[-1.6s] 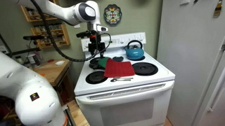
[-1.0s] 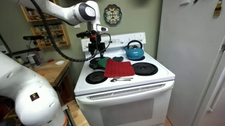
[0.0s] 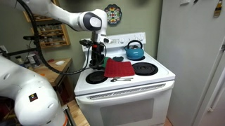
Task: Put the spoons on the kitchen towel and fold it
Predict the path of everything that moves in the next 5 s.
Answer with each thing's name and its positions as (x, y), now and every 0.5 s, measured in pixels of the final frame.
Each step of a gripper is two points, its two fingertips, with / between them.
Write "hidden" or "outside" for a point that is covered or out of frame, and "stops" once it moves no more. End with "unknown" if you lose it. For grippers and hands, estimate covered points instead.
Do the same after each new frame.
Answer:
gripper: (99, 70)/(94, 66) (105, 73)/(102, 69) (116, 79)/(114, 73) (118, 78)/(116, 72) (120, 80)/(119, 73) (121, 83)/(120, 77) (121, 82)/(121, 77) (121, 82)/(121, 77) (122, 82)/(121, 78) (122, 80)/(122, 79) (122, 79)/(122, 79)

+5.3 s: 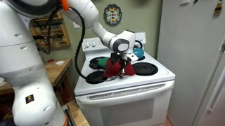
metal spoon: (120, 76) (121, 73) (120, 71) (120, 69) stops
metal spoon: (122, 75) (123, 72) (122, 70) (121, 69) stops
gripper: (121, 78)/(121, 78) (122, 74)/(122, 74) (123, 71)/(122, 71) (122, 69)/(121, 69) (121, 67)/(120, 67) (119, 68)/(119, 68) (119, 68)/(119, 68) (121, 66)/(117, 66) (117, 63)/(108, 63) (114, 67)/(105, 67) (114, 69)/(104, 68)

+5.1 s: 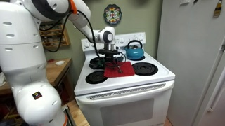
red kitchen towel: (119, 69) (119, 69) (120, 69) (122, 69) stops
gripper: (114, 69)/(104, 69) (113, 70)/(105, 69) (112, 70)/(109, 70) (115, 68)/(114, 68) (118, 69)/(118, 69) (120, 69)/(119, 69) (126, 66)/(121, 66) (135, 62)/(126, 64) (137, 67)/(128, 68) (136, 66)/(128, 67) (134, 68)/(129, 68)

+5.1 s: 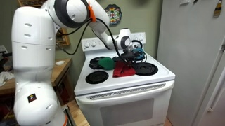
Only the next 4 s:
red kitchen towel: (124, 69) (124, 69) (122, 69) (120, 69) (119, 69) stops
gripper: (133, 68)/(130, 68) (130, 68)/(130, 68) (126, 65)/(125, 65) (124, 64)/(123, 64) (122, 65)/(121, 65) (119, 66)/(119, 66) (117, 66)/(114, 65) (118, 65)/(110, 64) (118, 61)/(109, 61)

